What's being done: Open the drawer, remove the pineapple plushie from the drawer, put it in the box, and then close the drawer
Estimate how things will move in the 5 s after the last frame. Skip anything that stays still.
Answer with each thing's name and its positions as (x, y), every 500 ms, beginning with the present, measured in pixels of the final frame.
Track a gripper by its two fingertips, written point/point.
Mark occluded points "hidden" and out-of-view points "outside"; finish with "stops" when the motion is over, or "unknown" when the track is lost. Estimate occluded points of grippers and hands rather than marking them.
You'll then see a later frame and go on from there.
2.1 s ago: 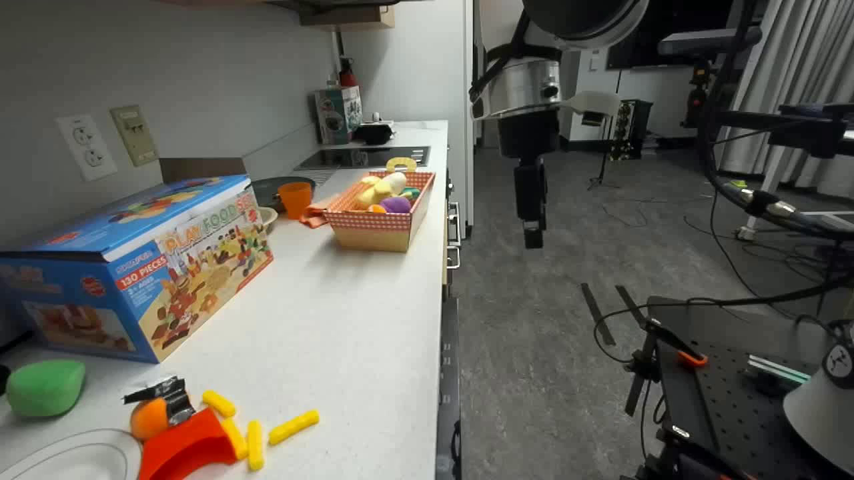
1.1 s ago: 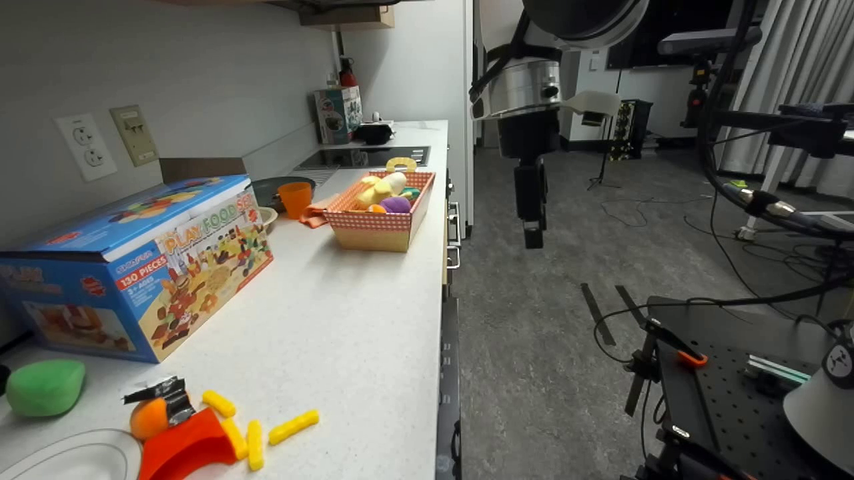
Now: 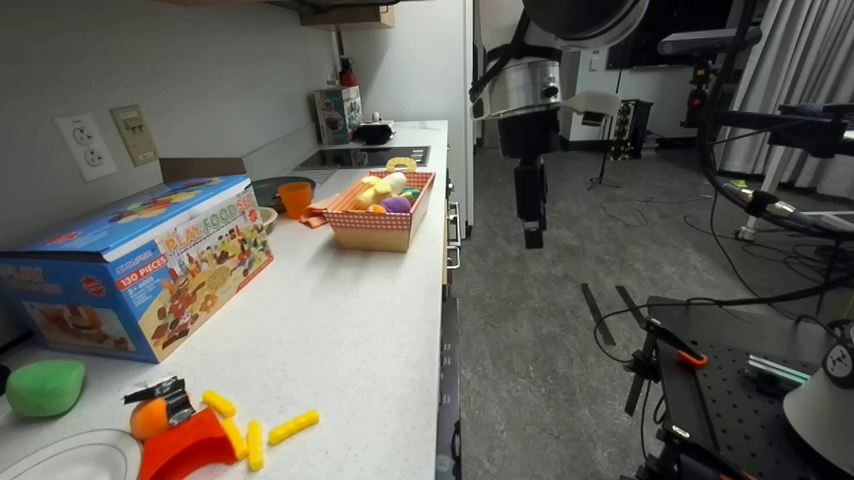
gripper: (538, 228)/(534, 244) (538, 228)/(534, 244) (538, 228)/(534, 244) (532, 208)/(518, 221) (537, 186)/(513, 193) (531, 183)/(504, 185) (510, 183)/(480, 178) (505, 189)/(476, 184) (508, 213)/(478, 212) (504, 244)/(475, 245) (503, 247)/(474, 247)

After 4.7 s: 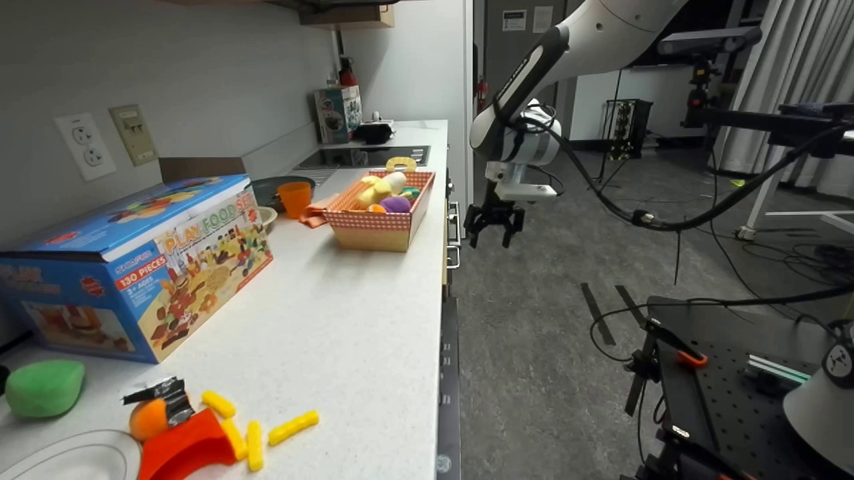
gripper: (505, 246)/(475, 246) (500, 249)/(471, 249) (493, 252)/(464, 248) (488, 258)/(459, 254) (485, 261)/(456, 256) (487, 261)/(457, 257) (488, 261)/(456, 257) (488, 261)/(457, 257) (488, 262)/(457, 257) (492, 261)/(461, 257) (513, 261)/(481, 257)

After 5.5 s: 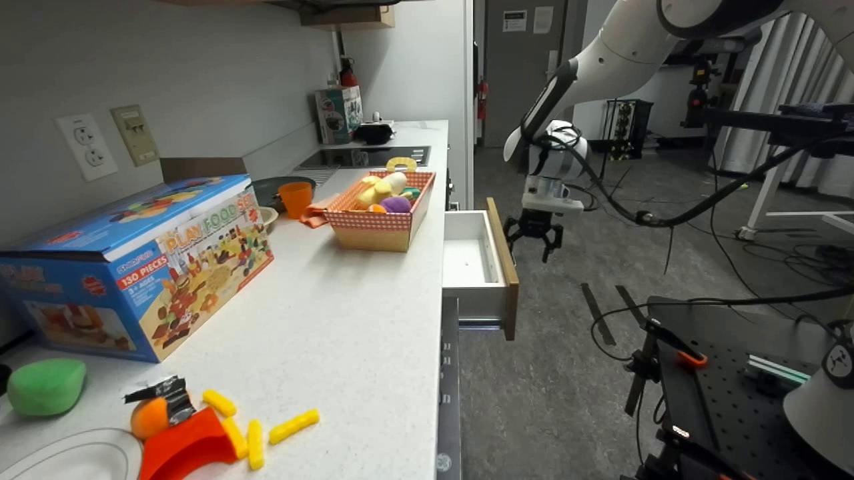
white drawer with wooden front: (478, 267) (484, 267) (491, 267) (498, 267) stops
gripper: (544, 261)/(512, 256) (555, 261)/(523, 256) (555, 261)/(523, 256) (575, 261)/(542, 256) (589, 256)/(556, 249) (589, 256)/(556, 249) (585, 250)/(552, 243) (579, 239)/(549, 236) (587, 233)/(559, 233) (576, 227)/(550, 229) (552, 214)/(534, 223)

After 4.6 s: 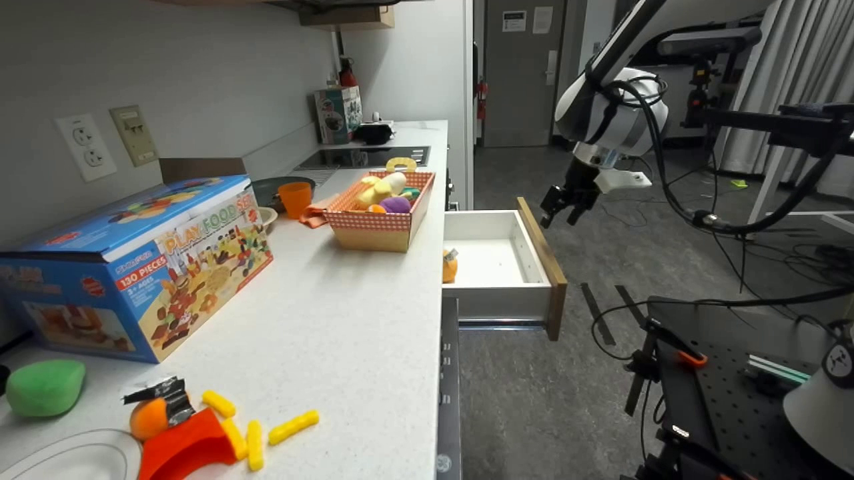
white drawer with wooden front: (500, 268) (500, 268) (500, 268) (500, 268) (500, 268) (500, 268) (500, 268) (510, 268) (517, 268) (522, 268) (526, 268)
pineapple plushie: (439, 265) (439, 265) (439, 265) (439, 265) (439, 265) (439, 265) (439, 265) (450, 264) (459, 264) (466, 264) (473, 264)
gripper: (569, 223)/(545, 226) (548, 216)/(532, 227) (527, 220)/(515, 235) (526, 219)/(513, 234) (514, 214)/(503, 231) (517, 226)/(508, 244) (519, 231)/(511, 248) (528, 228)/(520, 248) (545, 222)/(538, 244) (505, 220)/(494, 239) (499, 222)/(487, 240)

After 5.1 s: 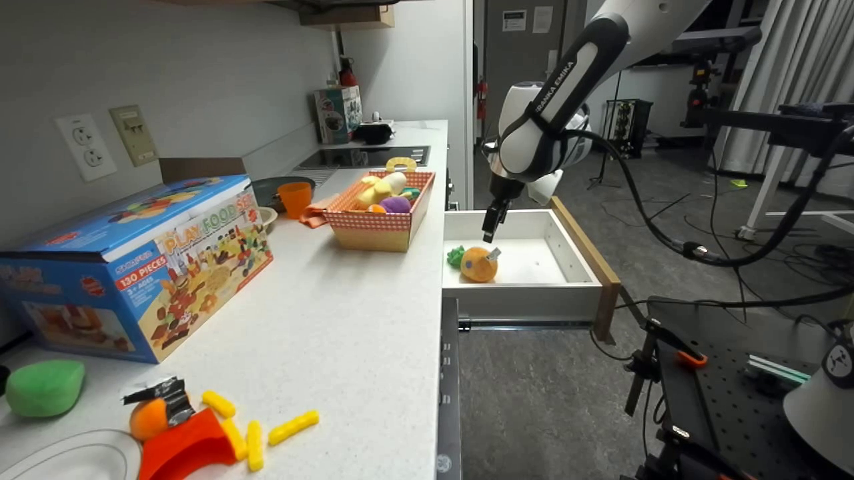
pineapple plushie: (474, 264) (474, 264) (474, 264) (473, 263) (474, 241) (475, 187) (453, 151) (423, 137) (407, 139) (421, 147) (456, 190)
gripper: (499, 222)/(487, 240) (496, 233)/(486, 251) (488, 246)/(478, 264) (484, 257)/(475, 271) (492, 243)/(489, 249) (493, 189)/(492, 193) (458, 143)/(456, 148) (431, 139)/(429, 144) (414, 139)/(412, 144) (432, 141)/(429, 153) (443, 136)/(439, 155)

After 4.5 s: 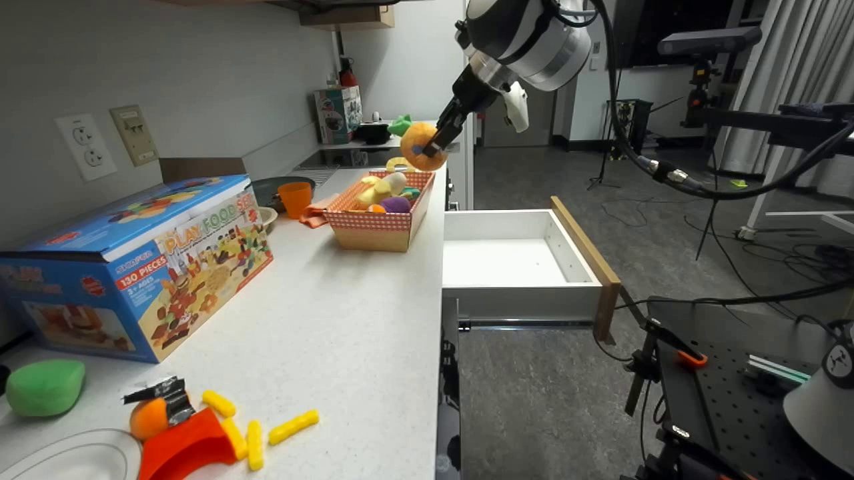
pineapple plushie: (419, 144) (454, 188) (488, 231) (511, 260) (512, 261) (512, 261) (512, 261) (512, 258) (511, 256) (498, 252) (484, 250)
gripper: (430, 142)/(428, 152) (443, 136)/(439, 155) (454, 140)/(453, 161) (470, 182)/(472, 203) (464, 221)/(465, 243) (469, 218)/(469, 240) (500, 241)/(498, 261) (507, 250)/(503, 269) (504, 253)/(502, 262) (491, 250)/(490, 254) (478, 248)/(477, 252)

